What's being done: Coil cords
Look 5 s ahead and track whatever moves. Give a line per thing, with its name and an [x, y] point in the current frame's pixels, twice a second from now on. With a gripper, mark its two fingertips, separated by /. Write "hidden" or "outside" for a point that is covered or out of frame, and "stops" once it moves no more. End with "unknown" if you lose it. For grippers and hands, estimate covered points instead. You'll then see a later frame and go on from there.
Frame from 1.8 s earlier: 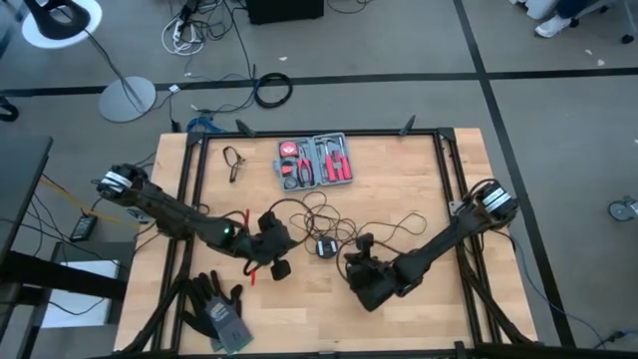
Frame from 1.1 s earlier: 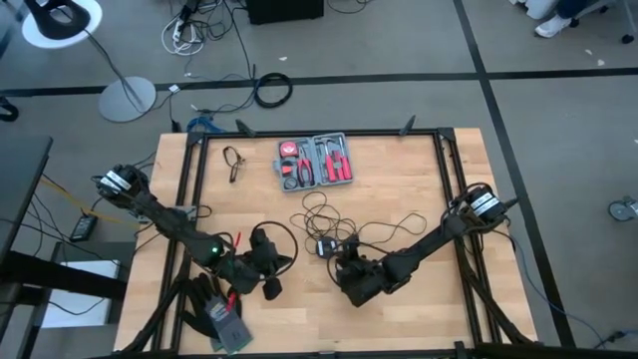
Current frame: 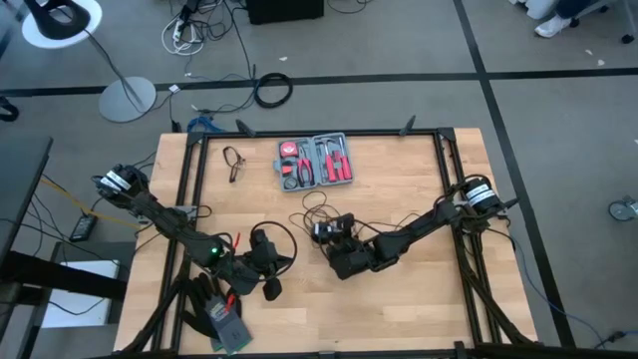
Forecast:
robot's left gripper: [292, 260]/[292, 260] [295, 243]/[295, 243] [300, 230]/[300, 230] [308, 233]/[308, 234] [309, 235]/[309, 235] [298, 232]/[299, 236] [304, 234]/[304, 239] [309, 231]/[310, 235] [312, 231]/[313, 235] stops

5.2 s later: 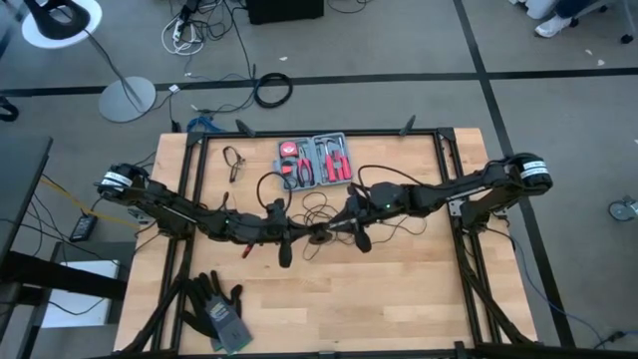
black cord spool: [320, 234] [309, 219] [304, 217] [305, 216] [302, 209] [294, 201] [286, 194] [281, 188] [285, 193] [291, 206] [294, 216]
robot's left gripper: [312, 229]/[312, 229] [302, 219]/[302, 219] [297, 216]/[297, 216] [298, 214]/[298, 214] [291, 208]/[291, 208] [286, 205]/[286, 205] [277, 190]/[277, 190] [275, 189]/[275, 189] [278, 194]/[278, 194] [286, 208]/[286, 208] [287, 216]/[287, 216]
robot's right gripper: [330, 229]/[329, 222] [345, 225]/[345, 218] [343, 232]/[343, 226] [341, 231]/[342, 225] [344, 230]/[346, 226] [353, 239]/[353, 239] [325, 236]/[326, 235] [312, 235]/[314, 229] [298, 238]/[300, 230] [310, 236]/[310, 236] [320, 216]/[320, 216]

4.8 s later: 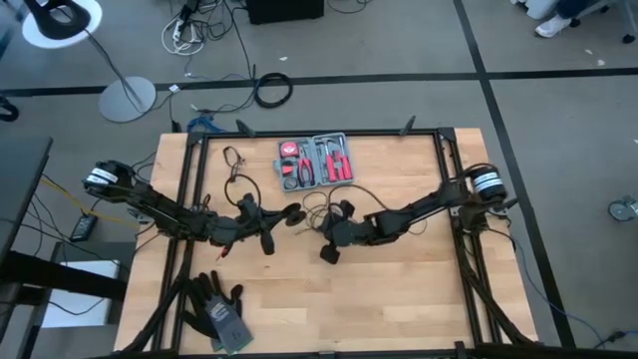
black cord spool: [294, 214] [294, 217] [307, 202] [317, 199] [314, 198] [298, 199] [291, 195] stops
robot's left gripper: [286, 214]/[286, 214] [287, 216]/[287, 216] [299, 201]/[299, 201] [310, 199]/[310, 199] [304, 198]/[304, 198] [290, 199]/[290, 199] [282, 195]/[282, 195] stops
robot's right gripper: [318, 228]/[318, 227] [311, 213]/[311, 213] [307, 220]/[307, 220] [311, 221]/[311, 221] [326, 229]/[326, 228] [353, 247]/[353, 246] [356, 221]/[356, 221] [313, 225]/[315, 218] [301, 230]/[303, 221] stops

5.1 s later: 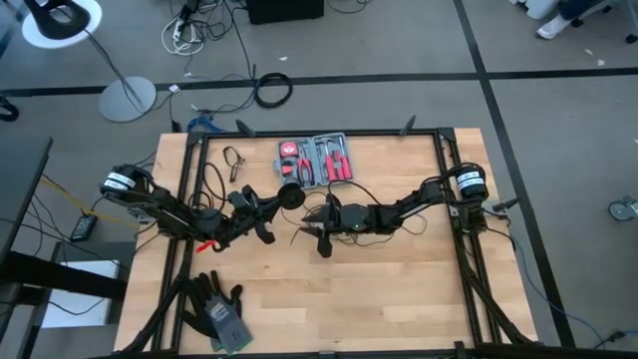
black cord spool: [291, 196] [294, 202] [296, 207] [294, 202] [294, 202] [296, 207] [299, 213] [304, 202] [309, 197] [299, 198] [293, 199]
robot's left gripper: [284, 197]/[284, 197] [286, 200]/[286, 200] [289, 207]/[289, 207] [287, 202]/[287, 202] [287, 202]/[287, 202] [289, 203]/[289, 203] [292, 212]/[292, 212] [296, 201]/[296, 201] [301, 197]/[301, 197] [293, 196]/[293, 196] [286, 198]/[286, 198]
robot's right gripper: [300, 229]/[302, 221] [306, 221]/[306, 221] [320, 202]/[320, 202] [320, 204]/[320, 204] [327, 211]/[327, 211] [319, 217]/[319, 217] [324, 202]/[324, 202] [314, 209]/[314, 209] [302, 218]/[302, 218] [321, 228]/[321, 227] [321, 237]/[321, 236]

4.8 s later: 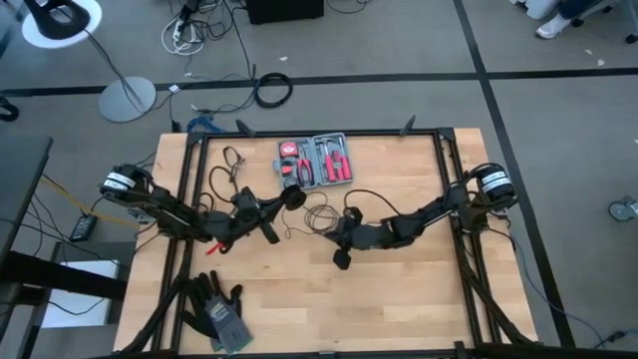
black cord spool: [293, 198] [293, 199] [293, 199] [293, 199] [294, 199] [295, 201] [297, 206] [300, 206] stops
robot's left gripper: [286, 198]/[286, 198] [286, 198]/[286, 198] [286, 199]/[286, 199] [287, 199]/[287, 199] [287, 199]/[287, 199] [287, 200]/[287, 200] [290, 206]/[290, 206] [294, 212]/[294, 212] stops
robot's right gripper: [325, 235]/[325, 235] [301, 231]/[301, 229] [290, 231]/[291, 225] [287, 231]/[289, 225] [291, 237]/[292, 230] [296, 233]/[296, 233] [319, 221]/[319, 221] [324, 197]/[324, 197] [320, 195]/[320, 195] [342, 195]/[342, 195] [336, 185]/[336, 185]

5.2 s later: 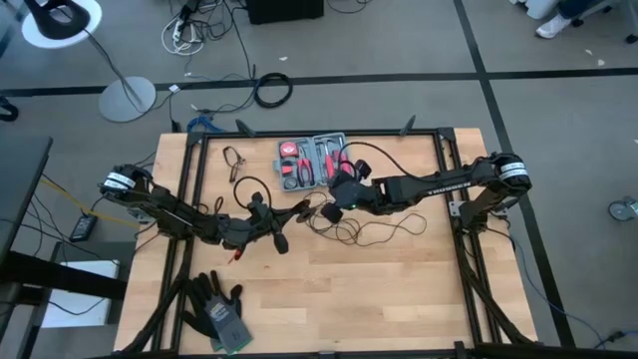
robot's right gripper: [328, 184]/[328, 183] [318, 192]/[318, 192] [311, 195]/[311, 195] [326, 188]/[326, 188] [334, 203]/[334, 203] [337, 203]/[337, 203] [349, 198]/[349, 198] [341, 189]/[341, 189] [315, 196]/[315, 196] [302, 217]/[302, 217] [319, 217]/[320, 216]

